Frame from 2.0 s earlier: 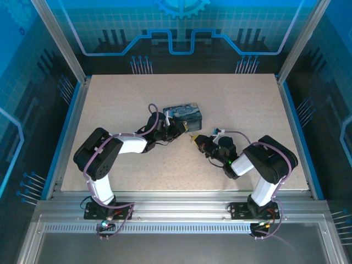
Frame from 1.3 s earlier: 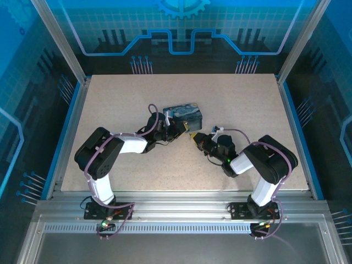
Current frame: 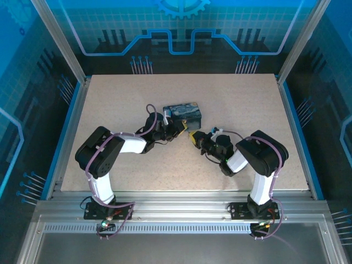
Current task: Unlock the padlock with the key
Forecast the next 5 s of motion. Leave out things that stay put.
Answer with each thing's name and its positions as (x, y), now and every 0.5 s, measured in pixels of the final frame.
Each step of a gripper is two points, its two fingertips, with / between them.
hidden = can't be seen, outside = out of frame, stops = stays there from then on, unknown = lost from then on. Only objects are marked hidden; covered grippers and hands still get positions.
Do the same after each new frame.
small blue padlock: (185, 126) (183, 124) (182, 125) (183, 130) (184, 132) (183, 133) stops
small silver keys: (189, 133) (186, 130) (186, 131) (187, 135) (187, 137) (186, 138) (186, 139) hidden hidden hidden hidden
robot's left gripper: (185, 128)/(186, 127) (183, 126)/(184, 125) (183, 126)/(183, 126) (183, 132)/(184, 131) (183, 133)/(184, 133) stops
robot's right gripper: (191, 133)/(191, 133) (187, 129)/(187, 129) (187, 130)/(187, 130) (197, 133)/(199, 137) (198, 139)/(204, 140) (190, 143)/(197, 141) (185, 142)/(192, 139) (183, 139)/(190, 136) (183, 139)/(188, 136) (185, 139)/(185, 139) (184, 142)/(189, 139)

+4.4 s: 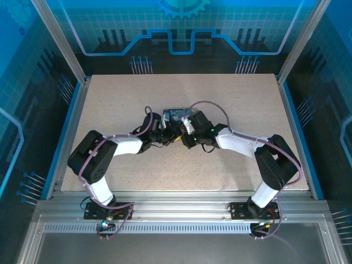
small blue padlock: (182, 134) (181, 134) (180, 137) (177, 140) (178, 138) (178, 137) (177, 136) (177, 136) (177, 135) (177, 136) (178, 140)
robot's left gripper: (182, 134)/(183, 133) (182, 134)/(183, 133) (180, 138)/(181, 138) (175, 142)/(177, 141) (174, 141)/(177, 139) (166, 138)/(173, 134) (155, 147)/(167, 139) (151, 148)/(163, 140) (149, 150)/(160, 141) stops
robot's right gripper: (184, 140)/(186, 138) (183, 141)/(187, 138) (189, 144)/(194, 141) (187, 146)/(191, 144) (187, 136)/(190, 136) (185, 140)/(190, 138) (180, 147)/(187, 144) (178, 144)/(185, 140) (179, 143)/(182, 141) (180, 143)/(181, 143) (183, 147)/(183, 147)

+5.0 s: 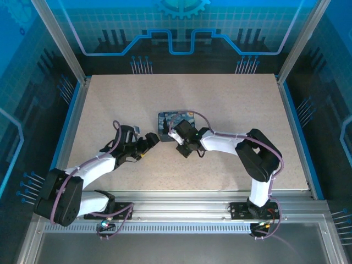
Starry Night tin box: (177, 127) (177, 128) (176, 129) (174, 131) (172, 134) (171, 136) (169, 137) (167, 137) (166, 136) (168, 135) (170, 134)
small blue padlock: (178, 140) (178, 141) (178, 142) (176, 145) (174, 148) (173, 149) (172, 151) (170, 151) (170, 151) (172, 150) (176, 150)
robot's left gripper: (148, 150)/(158, 140) (147, 153)/(158, 144) (147, 154)/(158, 144) (148, 153)/(159, 143) (147, 153)/(158, 143) (147, 153)/(158, 143) (147, 153)/(158, 143) (146, 152)/(157, 142) (147, 144)/(155, 137) (151, 142)/(159, 135) (146, 137)/(155, 129)
robot's right gripper: (183, 147)/(183, 147) (183, 146)/(184, 146) (183, 146)/(183, 146) (181, 146)/(181, 145) (177, 149)/(177, 148) (177, 153)/(177, 153) (177, 155)/(177, 154) (173, 153)/(173, 153) (172, 153)/(172, 152) (170, 151)/(170, 150) (174, 148)/(174, 147)

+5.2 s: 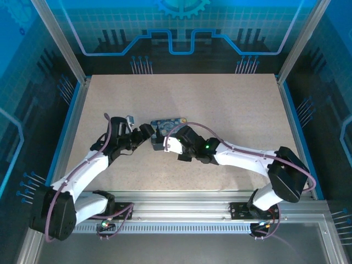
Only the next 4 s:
small blue padlock: (179, 150) (195, 141) (218, 132) (222, 131) stops
robot's left gripper: (143, 139)/(153, 131) (144, 143)/(154, 135) (146, 146)/(157, 138) (146, 145)/(157, 138) (146, 145)/(157, 137) (145, 146)/(157, 137) (128, 128)/(146, 122) (111, 129)/(130, 127) (112, 127)/(130, 126)
robot's right gripper: (178, 147)/(178, 146) (195, 133)/(195, 133) (221, 127)/(221, 126) (223, 130)/(224, 129) (221, 131)/(223, 130) (218, 125)/(228, 123) (221, 124)/(241, 122) (231, 124)/(251, 124) (231, 124)/(250, 123)

